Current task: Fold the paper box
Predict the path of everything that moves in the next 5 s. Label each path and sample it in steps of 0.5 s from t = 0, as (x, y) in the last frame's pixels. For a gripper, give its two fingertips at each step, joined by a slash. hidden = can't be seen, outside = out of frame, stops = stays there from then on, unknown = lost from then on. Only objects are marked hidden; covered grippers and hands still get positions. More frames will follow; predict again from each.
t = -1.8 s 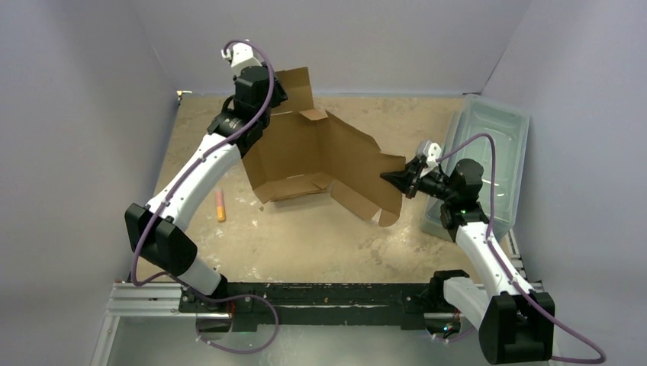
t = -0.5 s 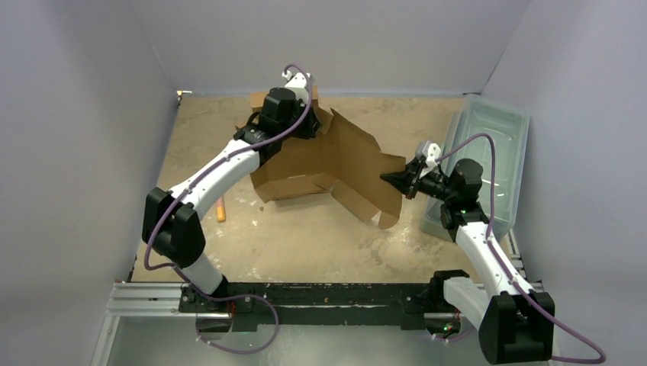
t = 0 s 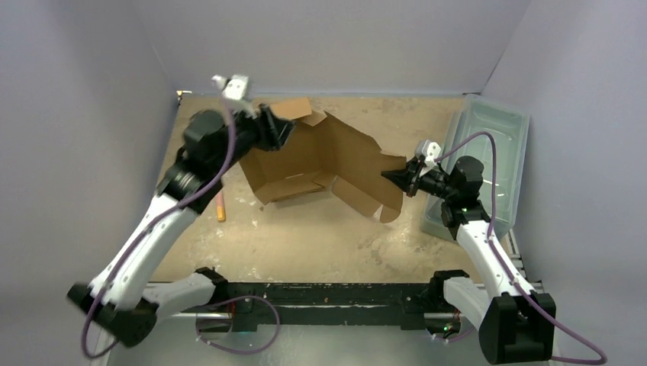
robot's left gripper: (281, 118)/(295, 122) (225, 193)/(246, 189) (239, 187)/(266, 181) (233, 181)/(253, 173) (239, 171)/(255, 169) (244, 171)/(253, 170) (256, 168)/(259, 169) (228, 171)/(247, 166) (249, 165)/(253, 164) (268, 170)/(269, 170) (257, 171)/(258, 171)

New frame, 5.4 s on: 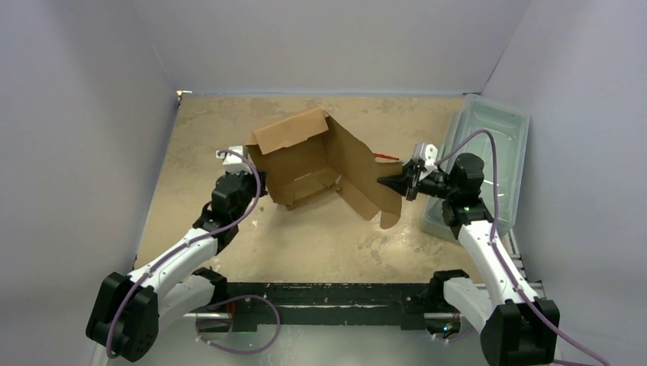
brown cardboard box: (323, 164) (325, 162) (326, 160) (325, 159) (324, 159) (322, 159) (323, 158) (328, 154) stops
robot's left gripper: (263, 171)/(265, 171) (267, 172)/(268, 172) (268, 170)/(273, 170) (267, 169)/(276, 168) (251, 172)/(258, 171) (252, 175)/(256, 174) (246, 172)/(247, 171) (267, 166)/(268, 166) (272, 158)/(273, 158) (251, 164)/(257, 163) (258, 130)/(286, 149)
robot's right gripper: (377, 178)/(377, 178) (370, 181)/(370, 181) (376, 172)/(376, 172) (377, 170)/(377, 170) (377, 170)/(378, 170) (377, 170)/(377, 170) (377, 170)/(377, 170) (376, 172)/(376, 172) (374, 175)/(374, 174) (383, 166)/(383, 166) (383, 166)/(383, 166)

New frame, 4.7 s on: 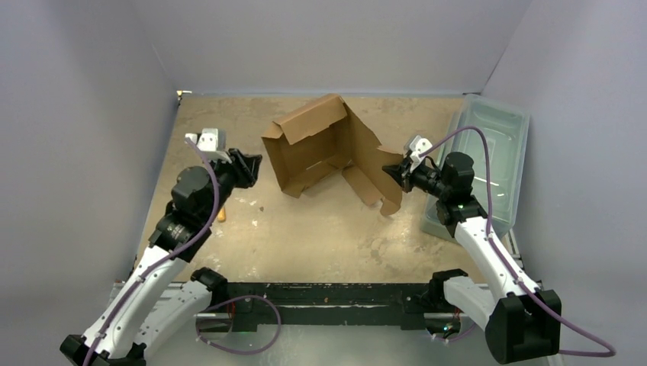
robot's left gripper: (251, 154)/(261, 155) (267, 124)/(293, 150) (303, 128)/(311, 155) (294, 121)/(298, 132) (290, 98)/(292, 102) (290, 104)/(291, 106) (268, 91)/(272, 93) (244, 123)/(255, 126) (241, 156)/(248, 156) (241, 153)/(245, 153) (262, 149)/(264, 149)

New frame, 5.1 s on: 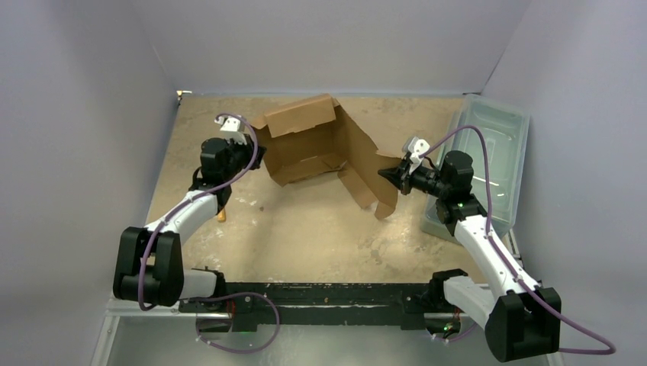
robot's left gripper: (263, 147)/(265, 148) (245, 160)/(258, 158) (252, 158)/(265, 157) (264, 153)/(267, 153) (264, 146)/(265, 146) (265, 152)/(266, 152) (259, 150)/(259, 150) (272, 168)/(274, 167) (273, 176)/(275, 175) (276, 174)/(277, 174) (278, 182)/(279, 181)
robot's right gripper: (378, 170)/(378, 170) (378, 170)/(378, 170) (378, 170)/(378, 170) (378, 171)/(378, 170) (372, 177)/(372, 177) stops

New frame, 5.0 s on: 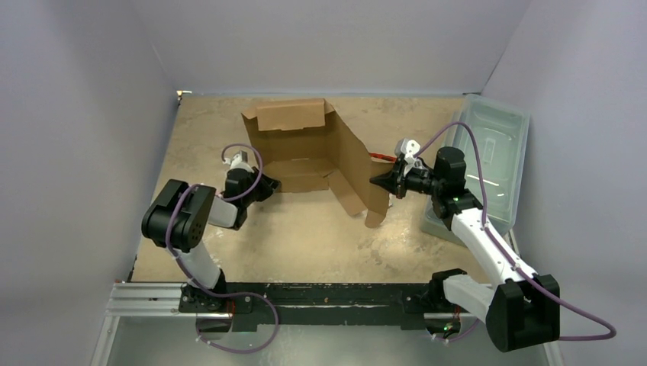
robot's left gripper: (278, 182)/(279, 181) (250, 168)/(260, 162) (244, 157)/(261, 156) (256, 152)/(264, 152) (262, 145)/(263, 145) (275, 165)/(276, 165) (267, 162)/(278, 163) (240, 155)/(261, 156) (225, 133)/(241, 132) (239, 135)/(252, 136) (252, 124)/(254, 124)

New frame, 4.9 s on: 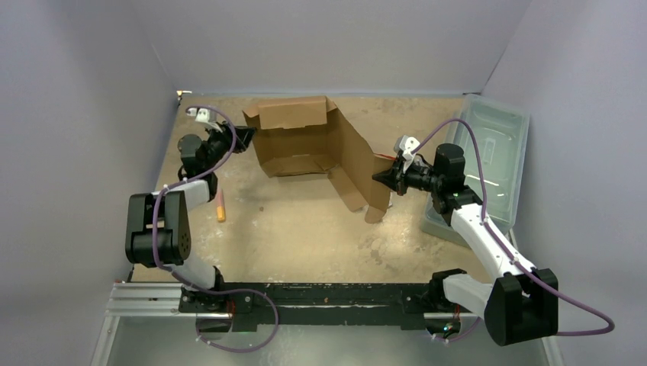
brown cardboard box: (318, 150) (319, 151) (318, 156) (320, 160) (318, 158) (315, 170) (314, 165) (315, 163) (315, 166) (318, 165) (320, 163)
robot's left gripper: (248, 127)/(255, 128) (261, 129)/(262, 129) (252, 142)/(253, 142) (260, 147)/(261, 147) (256, 144)/(257, 144) (242, 156)/(244, 156) (238, 146)/(239, 147) (249, 156)/(250, 156) (253, 154)/(254, 154) (258, 155)/(259, 154) (261, 151)/(263, 150)
robot's right gripper: (372, 175)/(373, 175) (369, 175)/(369, 174) (367, 183)/(367, 183) (363, 186)/(363, 186) (365, 186)/(365, 186) (365, 196)/(365, 195) (372, 192)/(372, 192) (364, 186)/(364, 186) (359, 189)/(359, 188) (357, 186)/(357, 186) (360, 183)/(360, 182)

